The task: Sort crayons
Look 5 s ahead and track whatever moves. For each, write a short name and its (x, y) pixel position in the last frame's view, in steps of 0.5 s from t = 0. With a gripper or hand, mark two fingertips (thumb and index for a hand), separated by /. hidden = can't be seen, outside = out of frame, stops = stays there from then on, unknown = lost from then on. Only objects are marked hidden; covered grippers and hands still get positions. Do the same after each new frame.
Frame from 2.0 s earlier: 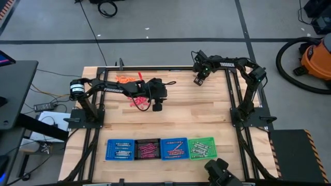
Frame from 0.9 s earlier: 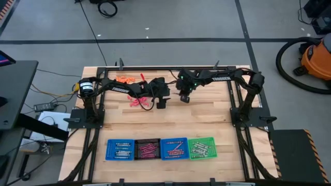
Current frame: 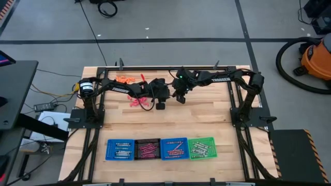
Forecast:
orange crayon: (171, 96) (169, 99) (164, 109) (163, 117) hidden hidden hidden hidden (175, 145) stops
robot's left gripper: (170, 93)/(170, 97) (171, 97)/(171, 98) (168, 106)/(168, 107) (160, 120)/(160, 121) (155, 135)/(155, 137) (170, 142)/(170, 143) (177, 147)/(177, 148) (177, 144)/(179, 150) (174, 128)/(175, 133) (169, 110)/(169, 115) (166, 95)/(167, 99)
robot's right gripper: (173, 96)/(173, 96) (174, 98)/(174, 96) (181, 91)/(182, 88) (187, 93)/(188, 90) (187, 93)/(188, 90) (187, 93)/(188, 90) (186, 94)/(187, 91) (184, 93)/(185, 90) (179, 91)/(181, 87) (182, 85)/(183, 83) (182, 86)/(183, 84)

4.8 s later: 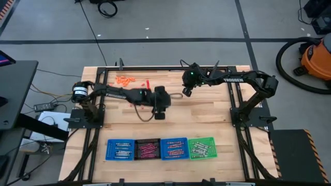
robot's left gripper: (168, 102)/(168, 107) (161, 85)/(162, 89) (161, 74)/(163, 78) (166, 73)/(167, 77) (165, 76)/(166, 80) (161, 82)/(162, 86) (161, 86)/(162, 90) stops
robot's right gripper: (183, 85)/(184, 83) (181, 84)/(182, 82) (182, 82)/(183, 80) (182, 80)/(184, 78) (180, 78)/(181, 76) (174, 74)/(175, 73) (173, 73)/(174, 72) (176, 72)/(177, 70) (175, 73)/(178, 70) (175, 74)/(178, 71) (175, 77)/(178, 73)

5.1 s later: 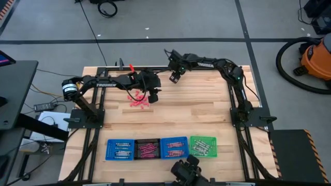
hand on the right: outside outside outside outside (193, 176)/(200, 165) (194, 175)/(200, 165) outside (193, 181)/(198, 175) (193, 180)/(199, 174) (195, 179)/(201, 172) (195, 181)/(201, 175)
robot's right gripper: (175, 76)/(178, 72) (176, 73)/(179, 69) (177, 72)/(180, 69) (179, 77)/(182, 74) (177, 77)/(179, 73) (178, 73)/(180, 69) (178, 74)/(180, 72) (178, 84)/(179, 81) (180, 81)/(181, 78) (181, 81)/(182, 78) (185, 83)/(185, 81)

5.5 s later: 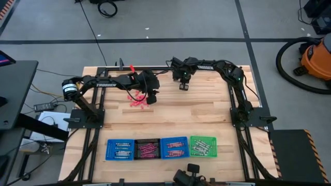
grey-blue crayon: (178, 82) (174, 87) (169, 94) (168, 95) (167, 96) (167, 98) (159, 108) (147, 124) (132, 141) hidden (118, 149)
robot's left gripper: (158, 89)/(159, 92) (159, 88)/(160, 96) (161, 90)/(161, 98) (165, 94)/(164, 101) (165, 94)/(164, 100) (164, 98)/(164, 98) (159, 101)/(159, 102) (146, 122)/(145, 123) (131, 139)/(131, 140) (119, 150)/(119, 150) (118, 146)/(120, 151)
robot's right gripper: (184, 83)/(184, 83) (180, 87)/(180, 87) (175, 95)/(175, 95) (172, 98)/(172, 98) (169, 100)/(169, 100) (169, 102)/(169, 101) (176, 97)/(177, 95) (177, 95)/(178, 93) (174, 94)/(175, 91) (175, 97)/(175, 94) (177, 96)/(178, 93)

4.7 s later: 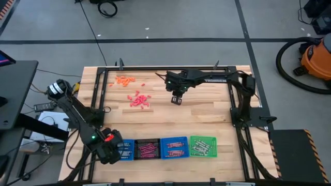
robot's left gripper: (118, 147)/(119, 148) (123, 143)/(124, 148) (135, 122)/(136, 127) (131, 102)/(131, 104) (123, 92)/(123, 92) (118, 88)/(118, 88) (126, 97)/(126, 97) stops
robot's right gripper: (175, 95)/(176, 92) (179, 98)/(180, 95) (189, 97)/(190, 94) (200, 96)/(201, 93) (206, 96)/(206, 94) (210, 97)/(210, 95) (207, 97)/(207, 96) stops

